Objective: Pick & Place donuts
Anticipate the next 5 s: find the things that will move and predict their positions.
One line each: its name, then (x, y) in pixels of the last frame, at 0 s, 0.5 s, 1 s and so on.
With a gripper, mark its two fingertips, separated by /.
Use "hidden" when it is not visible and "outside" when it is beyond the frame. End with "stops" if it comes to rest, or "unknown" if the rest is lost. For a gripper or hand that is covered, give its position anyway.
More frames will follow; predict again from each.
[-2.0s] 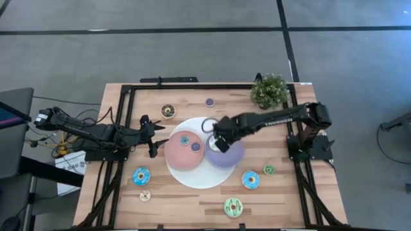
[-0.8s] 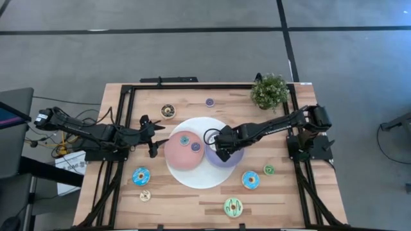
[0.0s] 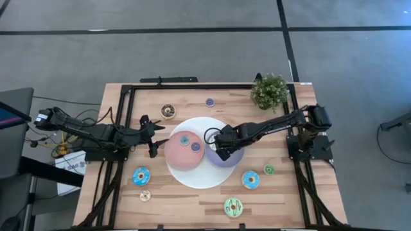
chocolate drizzled donut: (168, 112) (168, 112) (168, 112) (168, 112) (168, 112) (168, 112) (168, 112) (168, 112) (168, 112) (171, 114) (187, 124)
robot's left gripper: (166, 128)/(169, 139) (166, 128)/(169, 139) (166, 128)/(169, 139) (166, 128)/(169, 139) (166, 128)/(169, 139) (166, 129)/(169, 140) (166, 124)/(170, 135) (163, 105)/(171, 112) (160, 105)/(168, 110) (162, 106)/(169, 111) (165, 108)/(168, 110)
robot's right gripper: (230, 146)/(233, 144) (230, 146)/(232, 144) (228, 147)/(230, 145) (228, 147)/(231, 144) (227, 147)/(234, 141) (246, 154)/(252, 148) (253, 149)/(256, 144) (251, 146)/(255, 141) stops

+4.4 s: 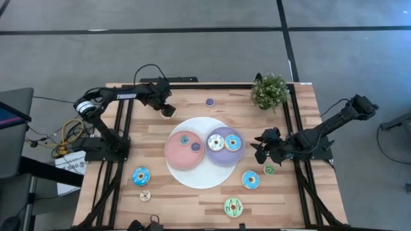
chocolate drizzled donut: (168, 112) (184, 122) (200, 132) (216, 142) (225, 155) stops
robot's left gripper: (161, 107)/(169, 112) (165, 108)/(169, 110) (182, 109)/(183, 110) (215, 138)/(215, 139) (225, 150)/(225, 150) (226, 149)/(226, 150) (225, 146)/(226, 152) (225, 144)/(226, 151) (225, 144)/(226, 151) (215, 134)/(216, 141) (184, 135)/(186, 140)

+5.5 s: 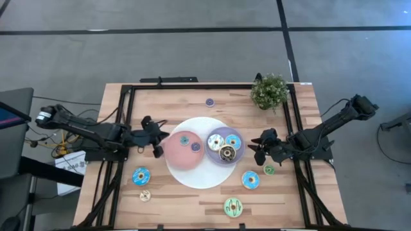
robot's right gripper: (248, 146)/(251, 141) (240, 138)/(243, 134) (231, 134)/(236, 124) (233, 139)/(236, 129) (234, 142)/(237, 132) (232, 142)/(235, 132) (231, 143)/(234, 133) (232, 141)/(233, 135) (232, 139)/(233, 137) (233, 138)/(233, 138) (232, 135)/(232, 135)

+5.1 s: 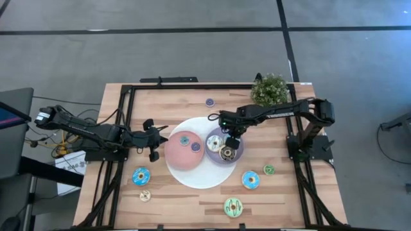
robot's left gripper: (169, 140)/(169, 140) (169, 140)/(169, 140) (169, 140)/(169, 140) (169, 140)/(169, 140) (169, 141)/(169, 141) (169, 141)/(169, 141) (169, 141)/(169, 141) (171, 137)/(172, 139) (185, 120)/(191, 130) (207, 100)/(216, 109) (206, 101)/(216, 106)
robot's right gripper: (232, 134)/(232, 134) (218, 125)/(218, 124) (201, 106)/(208, 99) (202, 106)/(213, 99) (202, 104)/(211, 100) (206, 109)/(212, 107) (209, 106)/(212, 103) (231, 151)/(231, 151) (242, 159)/(242, 159) (241, 159)/(241, 159) (242, 163)/(242, 163)

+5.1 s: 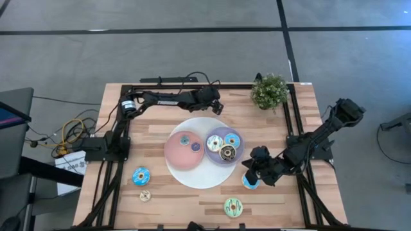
small purple donut: hidden hidden hidden hidden (209, 103) (209, 103) (208, 104) (207, 105) (202, 109) (186, 129) (177, 141)
robot's left gripper: (207, 98)/(217, 103) (204, 101)/(214, 106) (199, 103)/(208, 108) (202, 101)/(210, 107) (205, 100)/(210, 108) (207, 102)/(211, 109) (208, 103)/(210, 108) (207, 104)/(209, 109) (203, 109)/(206, 114) (180, 130)/(184, 135) (173, 142)/(177, 147)

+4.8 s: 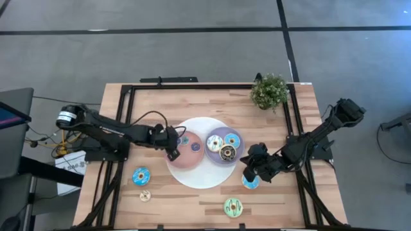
blue donut with white drizzle: (141, 176) (141, 176) (141, 176) (141, 176) (141, 176) (141, 176) (141, 176) (141, 176) (141, 176) (146, 175) (167, 160)
robot's left gripper: (175, 140)/(178, 146) (172, 142)/(175, 147) (171, 141)/(176, 149) (176, 137)/(180, 145) (154, 157)/(159, 164) (138, 163)/(141, 170) (138, 161)/(141, 172) (138, 166)/(141, 176) (140, 168)/(142, 177) (147, 169)/(148, 174) (169, 152)/(171, 158)

